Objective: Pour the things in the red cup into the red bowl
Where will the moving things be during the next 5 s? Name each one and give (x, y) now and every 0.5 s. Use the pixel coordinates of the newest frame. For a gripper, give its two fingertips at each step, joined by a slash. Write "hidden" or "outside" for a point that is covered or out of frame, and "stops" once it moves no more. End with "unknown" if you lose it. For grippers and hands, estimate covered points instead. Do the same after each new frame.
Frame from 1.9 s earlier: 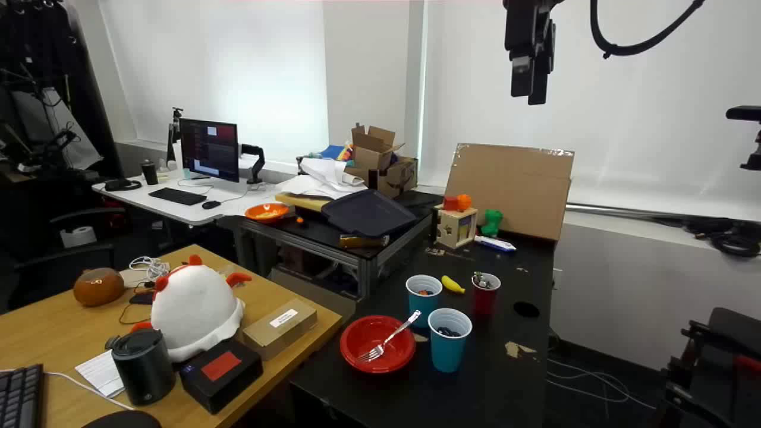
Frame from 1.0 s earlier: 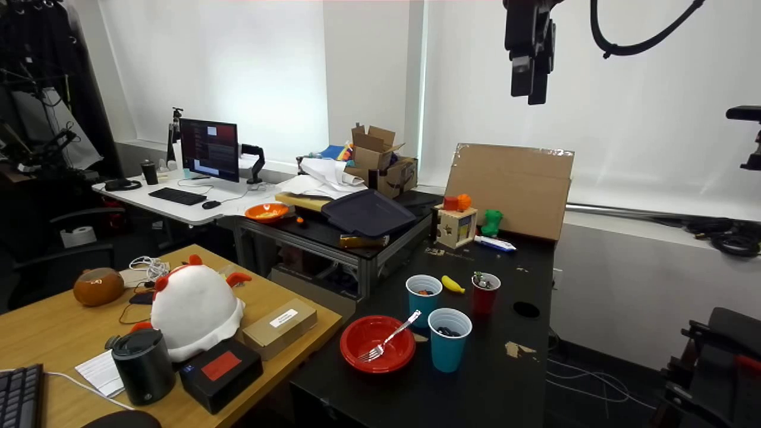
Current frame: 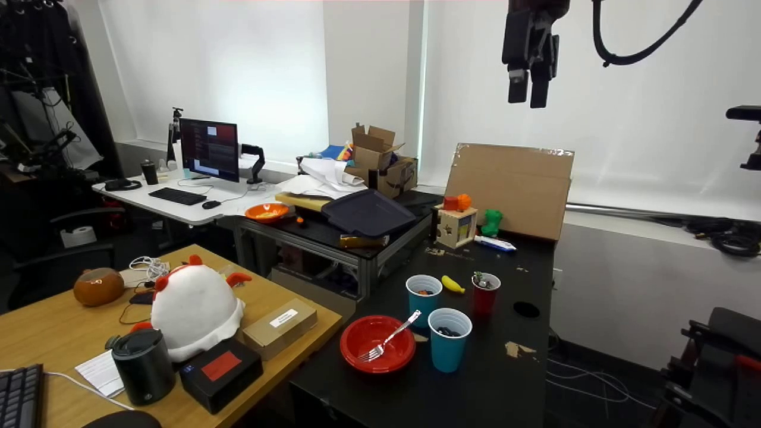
gripper: (535, 107)/(516, 102) (542, 136)/(515, 133) (554, 176)/(521, 179) (562, 203)/(527, 207) (558, 222)/(524, 226) (547, 244)/(514, 247) (537, 258)/(504, 259) (531, 269)/(499, 271) (525, 276)/(495, 278) (519, 281)/(498, 282) (508, 280)/(505, 281)

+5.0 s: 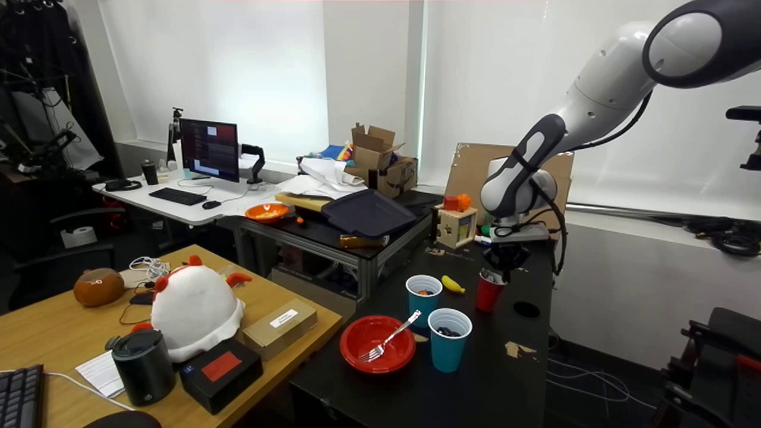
red plastic cup: (490, 290) (484, 286) (479, 277) (491, 269) (514, 260) (501, 253) (486, 250) (480, 245) (480, 249) (480, 261) (477, 276)
gripper: (508, 280)/(505, 281) (499, 272)/(498, 272) (493, 264)/(492, 264) (505, 251)/(504, 252) (521, 238)/(520, 238) (507, 229)/(506, 230) (491, 225)/(490, 226) (486, 221)/(485, 221) (491, 229)/(490, 229) (494, 244)/(493, 244) (490, 260)/(489, 260)

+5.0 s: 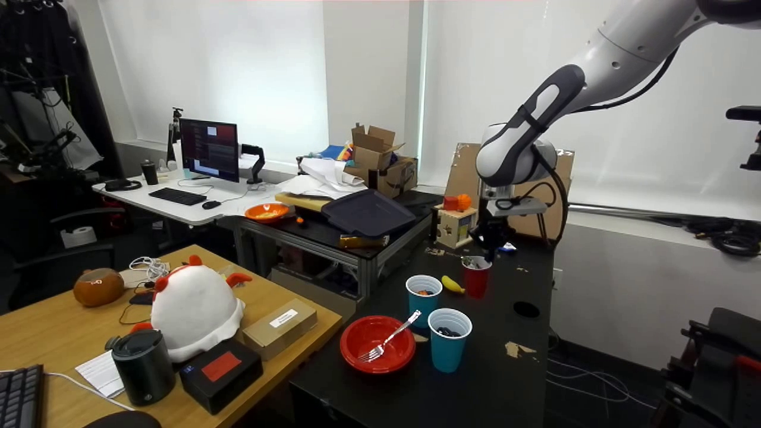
red plastic cup: (477, 276) (470, 295) (464, 296) (461, 295) (460, 294) (466, 284) (481, 266) (487, 251) (475, 251) (459, 262) (446, 273)
gripper: (490, 260)/(489, 260) (483, 279)/(482, 279) (481, 286)/(479, 286) (480, 287)/(476, 287) (472, 282)/(471, 282) (476, 268)/(475, 268) (490, 247)/(489, 248) (496, 229)/(495, 229) (478, 226)/(477, 226) (461, 241)/(461, 242) (446, 251)/(445, 252)

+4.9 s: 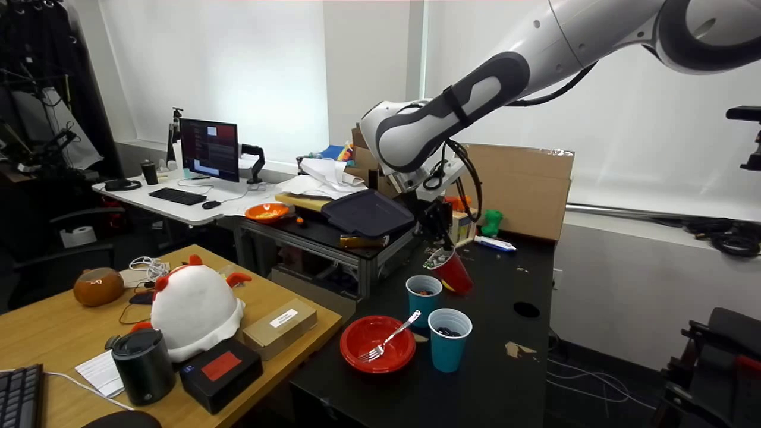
red plastic cup: (448, 271) (441, 280) (436, 284) (426, 279) (415, 275) (404, 281) (390, 289) (384, 290) (380, 288) (375, 286) (371, 287)
gripper: (449, 248)/(448, 249) (438, 258)/(438, 259) (433, 263)/(432, 264) (424, 263)/(423, 265) (415, 254)/(414, 255) (404, 259)/(403, 260) (393, 268)/(392, 269) (385, 268)/(384, 269) (379, 269)/(379, 270) (377, 267)/(377, 268) (372, 270)/(371, 271)

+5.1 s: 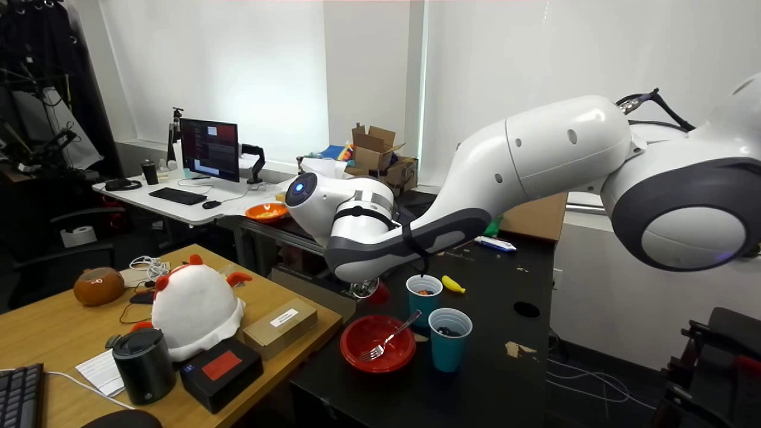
red plastic cup: (370, 288) (375, 286) (384, 283) hidden hidden hidden hidden (432, 321) (428, 325) (420, 323) (412, 317)
red bowl: (378, 345) (378, 345) (378, 345) (378, 344) (370, 349) (363, 350) stops
silver fork: (389, 338) (389, 338) (389, 338) (389, 338) (384, 347) (379, 353) stops
blue cup with dark pieces: (448, 340) (448, 340) (448, 340) (448, 340) (448, 340) (451, 340) (459, 347) (472, 371) (478, 382) stops
gripper: (372, 270)/(371, 271) (378, 267)/(377, 268) (384, 265)/(383, 266) (389, 284)/(388, 285) (392, 300)/(391, 301) (409, 295)/(409, 296) (430, 291)/(430, 293) (430, 295)/(430, 297) (429, 303)/(428, 305) (419, 300)/(418, 301) (420, 292)/(419, 293)

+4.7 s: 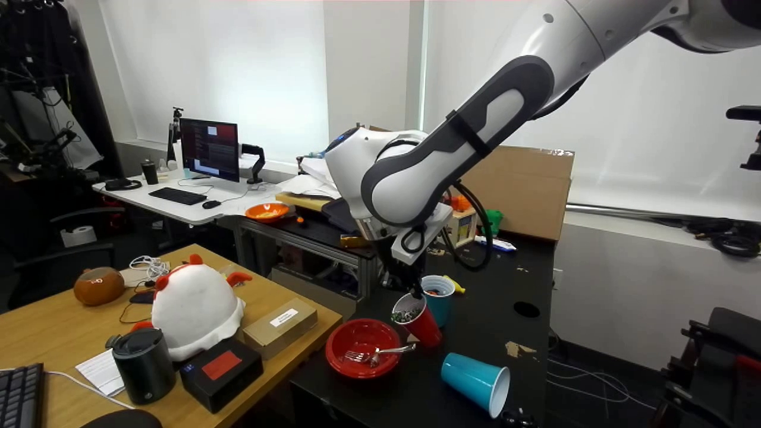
red plastic cup: (416, 320) (409, 314) (397, 306) (379, 295) (373, 295) (370, 302) (369, 308) (372, 314) (374, 318) (377, 322) (380, 324)
gripper: (418, 295)/(417, 296) (416, 292)/(415, 293) (398, 282)/(397, 283) (383, 273)/(382, 274) (379, 273)/(378, 274) (377, 280)/(376, 281) (377, 286)/(375, 287) (382, 294)/(380, 295) (386, 309)/(384, 310) (389, 306)/(387, 307) (389, 304)/(388, 304)

